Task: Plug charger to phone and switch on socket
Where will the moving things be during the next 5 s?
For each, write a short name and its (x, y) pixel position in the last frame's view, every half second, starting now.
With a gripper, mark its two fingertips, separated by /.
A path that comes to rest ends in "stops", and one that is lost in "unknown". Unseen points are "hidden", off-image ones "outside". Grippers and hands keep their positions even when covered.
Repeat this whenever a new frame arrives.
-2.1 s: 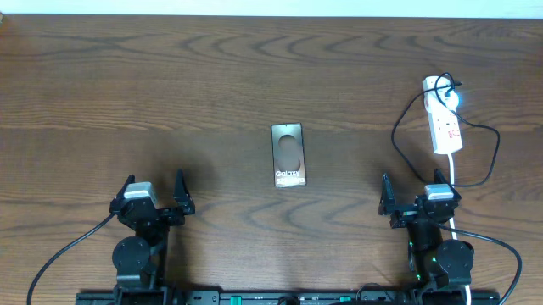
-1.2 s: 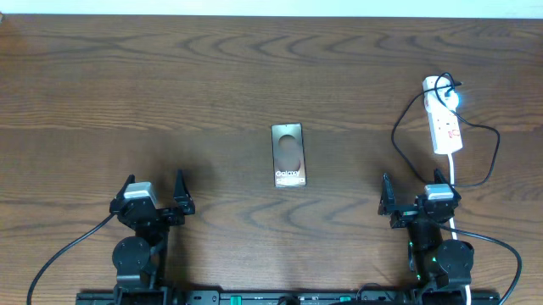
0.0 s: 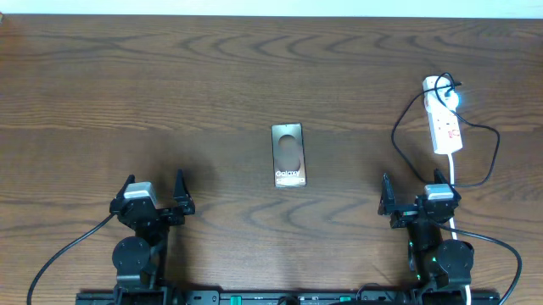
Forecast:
robot's left gripper: (134, 177)/(178, 171) (134, 177)/(178, 171) (146, 175)/(188, 173) (164, 158)/(204, 161) (215, 136)/(256, 140) (228, 136)/(270, 143) (241, 138)/(282, 141) (258, 131)/(298, 132) (269, 137)/(309, 138) (269, 148)/(307, 149) (274, 152)/(310, 153)

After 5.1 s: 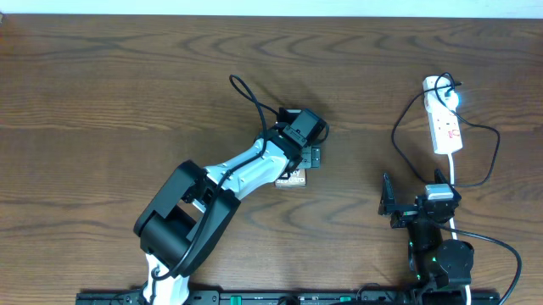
robot's left gripper: (274, 152)/(311, 153) (272, 154)/(307, 154) (270, 155)/(307, 155) (275, 155)/(302, 155) (274, 154)/(302, 153) (266, 158)/(294, 155) (260, 158)/(296, 154) stops

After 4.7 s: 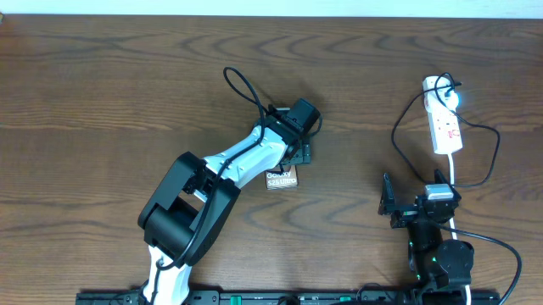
Galaxy smartphone: (279, 158) (279, 157) (279, 156) (279, 158) (279, 161) (275, 165) (268, 170) (264, 173) (263, 172) (262, 171) (254, 173)
robot's left gripper: (261, 156)/(297, 155) (263, 156)/(295, 155) (266, 154)/(292, 154) (266, 154)/(293, 153) (266, 154)/(292, 154) (266, 161)/(293, 160) (261, 166)/(287, 163) (251, 166)/(278, 160) (253, 160)/(280, 154) (247, 164)/(273, 159) (254, 164)/(272, 161)

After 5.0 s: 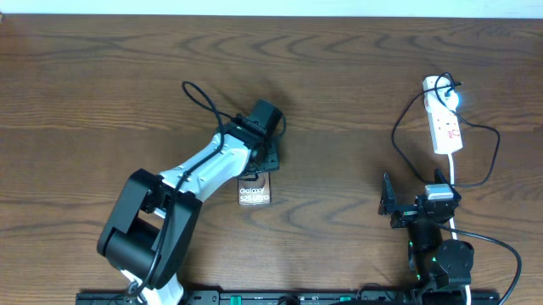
Galaxy smartphone: (254, 173) (254, 173) (254, 173) (255, 174) (256, 175) (257, 176) (256, 176) (255, 176) (255, 178) (257, 180) (268, 176)
robot's left gripper: (254, 164)/(272, 161) (256, 159)/(280, 157) (244, 163)/(279, 161) (238, 171)/(275, 171) (241, 177)/(278, 173) (237, 179)/(273, 172) (238, 180)/(272, 172) (242, 180)/(270, 174) (241, 180)/(269, 174) (244, 185)/(271, 175) (257, 186)/(282, 174)

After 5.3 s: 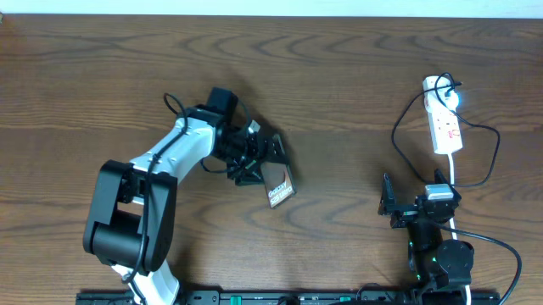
Galaxy smartphone: (275, 173) (281, 142) (284, 112) (285, 106) stops
robot's left gripper: (267, 178)/(287, 163) (280, 147)/(291, 127) (282, 115)/(287, 92) (282, 117)/(286, 92) (282, 118)/(286, 90) (282, 117)/(285, 89) (282, 116)/(285, 88) stops
robot's right gripper: (385, 175)/(432, 170) (385, 175)/(432, 170) (385, 175)/(432, 170) (385, 175)/(432, 170) (385, 175)/(432, 170) (385, 175)/(432, 170) (385, 175)/(432, 170) (381, 176)/(427, 169) (374, 177)/(406, 174) (373, 177)/(399, 179) (364, 165)/(397, 178)

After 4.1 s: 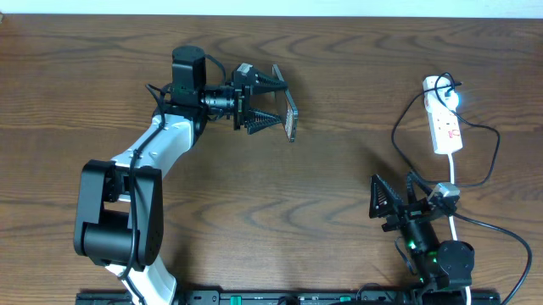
Galaxy smartphone: (285, 103) (285, 103) (285, 103) (285, 103) (285, 103) (285, 103) (284, 103) (284, 103) (315, 111) (380, 131) (384, 146)
robot's left gripper: (282, 114)/(286, 86) (282, 113)/(286, 86) (282, 112)/(286, 85) (283, 112)/(286, 85) (282, 112)/(286, 85) (283, 112)/(286, 85) (282, 112)/(286, 85) (282, 112)/(285, 85) (278, 102)/(280, 73) (250, 81)/(247, 63) (251, 94)/(256, 65)
robot's right gripper: (374, 177)/(405, 174) (370, 178)/(397, 184) (357, 161)/(389, 172) (315, 150)/(342, 143) (292, 163)/(330, 145) (275, 129)/(311, 117) (282, 121)/(297, 116) (287, 117)/(289, 116) (303, 112)/(303, 112) (388, 149)/(388, 149) (384, 153)/(384, 153)

